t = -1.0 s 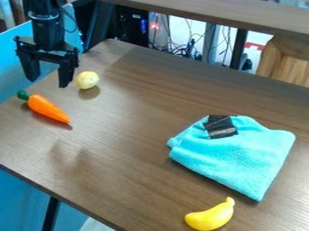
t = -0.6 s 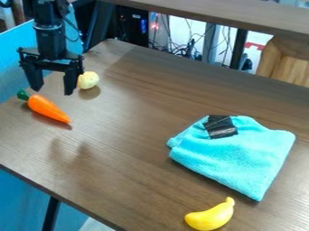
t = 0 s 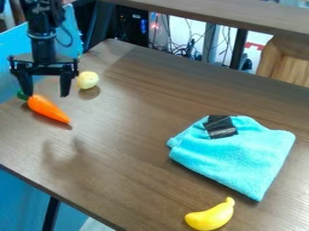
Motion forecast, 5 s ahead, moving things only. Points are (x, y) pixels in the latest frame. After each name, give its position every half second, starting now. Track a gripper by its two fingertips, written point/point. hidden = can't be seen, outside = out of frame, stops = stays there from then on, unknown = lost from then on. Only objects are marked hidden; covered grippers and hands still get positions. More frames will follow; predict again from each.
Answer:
orange toy carrot: (45, 107) (45, 107) (45, 107) (44, 106) (45, 105) (50, 104) (66, 120) (85, 140) (97, 163) (106, 170) (121, 176)
black robot gripper: (28, 96)/(64, 97) (25, 103)/(59, 99) (25, 107)/(58, 101) (27, 113)/(59, 108) (31, 116)/(60, 113) (39, 116)/(62, 114) (55, 132)/(79, 132) (73, 152)/(98, 153) (83, 175)/(110, 177) (92, 181)/(119, 183) (107, 187)/(135, 185)

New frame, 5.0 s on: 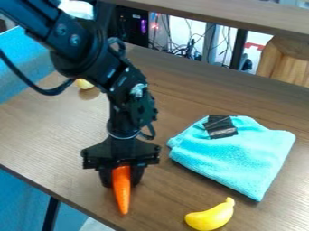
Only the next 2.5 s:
orange toy carrot: (121, 176) (130, 172) (131, 172) (127, 173) (123, 170) (123, 169)
black robot gripper: (107, 187)/(135, 185) (119, 185)/(144, 178) (122, 186)/(145, 177) (113, 187)/(143, 172) (103, 179)/(137, 164) (111, 158)/(147, 152)

